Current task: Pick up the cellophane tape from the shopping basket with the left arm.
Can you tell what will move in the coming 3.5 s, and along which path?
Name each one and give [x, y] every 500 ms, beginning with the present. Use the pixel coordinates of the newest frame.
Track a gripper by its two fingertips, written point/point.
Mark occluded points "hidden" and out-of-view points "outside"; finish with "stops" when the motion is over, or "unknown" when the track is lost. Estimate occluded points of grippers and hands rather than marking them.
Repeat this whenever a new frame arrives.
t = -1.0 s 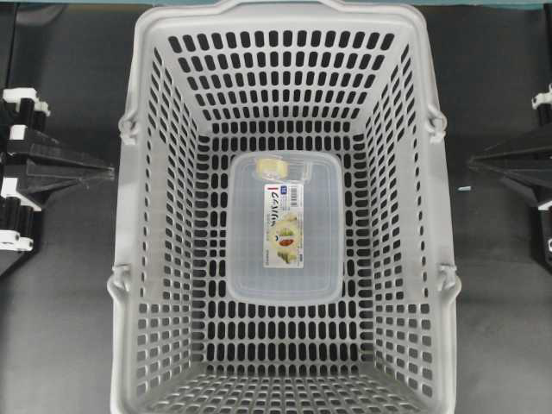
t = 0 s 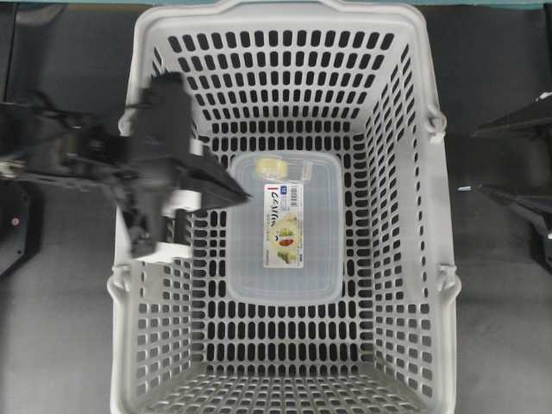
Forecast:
yellowish cellophane tape roll: [285, 235] [285, 235] [285, 235] [285, 233] [286, 224] [286, 215] [287, 208] [287, 208]
left gripper: [250, 196]/[248, 200] [272, 194]/[267, 231] [281, 200]/[276, 247] [282, 208]/[278, 250] [283, 203]/[279, 241] [285, 197]/[280, 231] [285, 192]/[281, 223] [285, 192]/[281, 223]

